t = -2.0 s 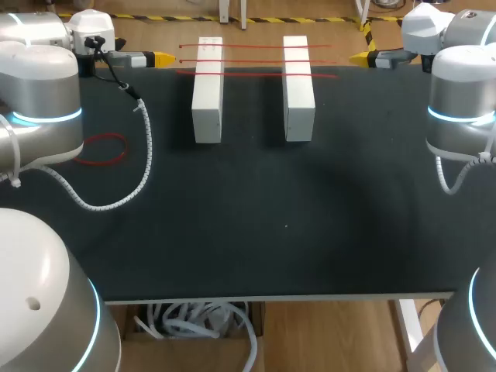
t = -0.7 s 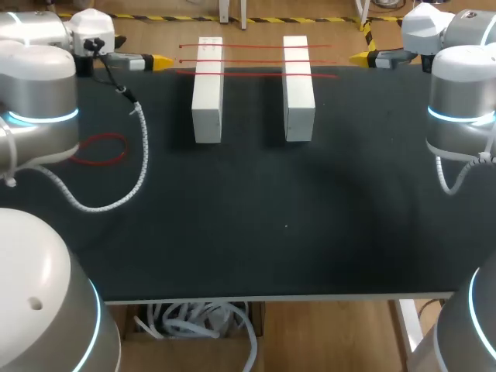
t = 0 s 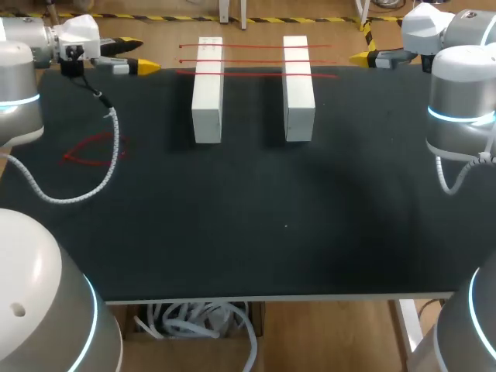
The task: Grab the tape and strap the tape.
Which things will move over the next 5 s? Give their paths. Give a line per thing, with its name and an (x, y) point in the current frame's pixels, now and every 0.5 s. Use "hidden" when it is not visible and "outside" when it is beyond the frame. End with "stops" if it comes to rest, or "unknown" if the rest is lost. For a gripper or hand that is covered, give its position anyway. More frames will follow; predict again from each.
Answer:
robot's left gripper: (146, 54) (156, 55) (167, 62) (169, 64) (171, 69) (177, 69) stops

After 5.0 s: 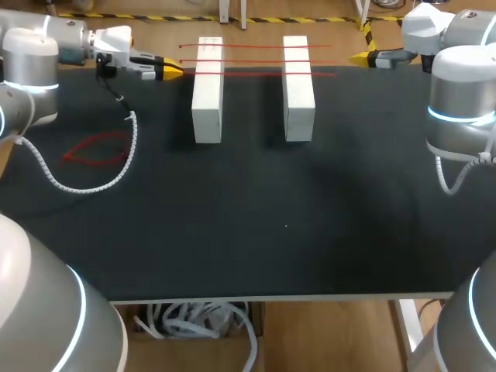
red zip tie: (255, 74) (258, 74) (259, 70) (263, 54) (268, 35) (283, 31) (286, 28) (296, 22) (304, 17) stops
robot's left gripper: (177, 69) (178, 67) (177, 53) (183, 34) (193, 14) (201, 10) outside outside (224, 1) (222, 3) (224, 6)

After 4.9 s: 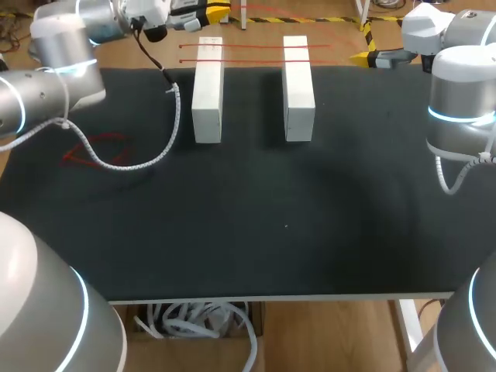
robot's right gripper: (376, 40) (376, 40) (367, 59) (372, 58) (365, 60) (361, 62) (360, 67) (363, 53) (367, 54) (365, 55) (363, 53)

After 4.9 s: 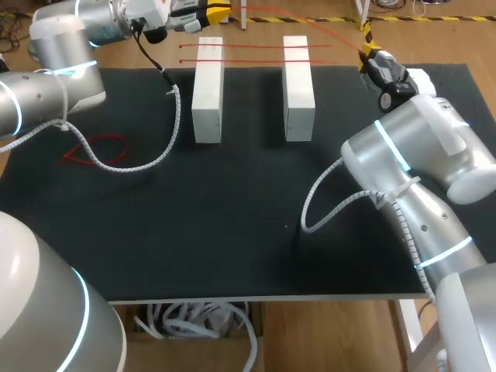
red zip tie: (302, 20) (301, 20) (305, 12) (305, 10) (305, 9) (305, 9) (304, 8) (303, 6) (302, 4) (298, 2) (295, 5)
robot's left gripper: (224, 7) (224, 7) (224, 7) (224, 7) (224, 7) (223, 7) (224, 4) outside outside outside outside
robot's right gripper: (364, 53) (362, 54) (355, 51) stops

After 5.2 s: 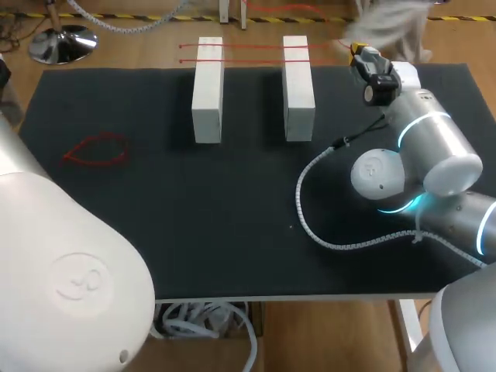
red zip tie: (295, 7) (284, 41) (283, 42) (283, 42) (283, 42) (283, 42) (283, 42) (283, 43) (282, 43) (287, 45) (295, 46)
robot's right gripper: (355, 49) (355, 49) (355, 49) (355, 49) (355, 49) (355, 49) (355, 49) (355, 49) (355, 49) (355, 37) (348, 18)

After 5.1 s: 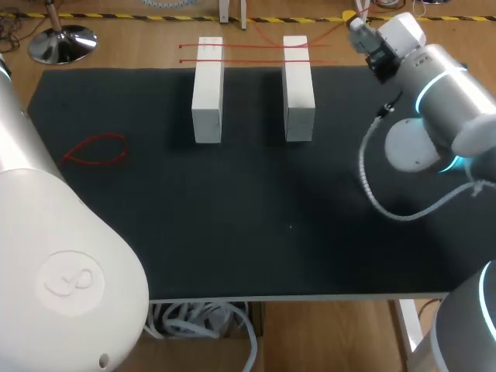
robot's right gripper: (348, 18) (350, 17) (350, 16) (346, 3) (348, 12) (345, 9) outside (336, 5) (326, 5) (320, 11) (323, 8)

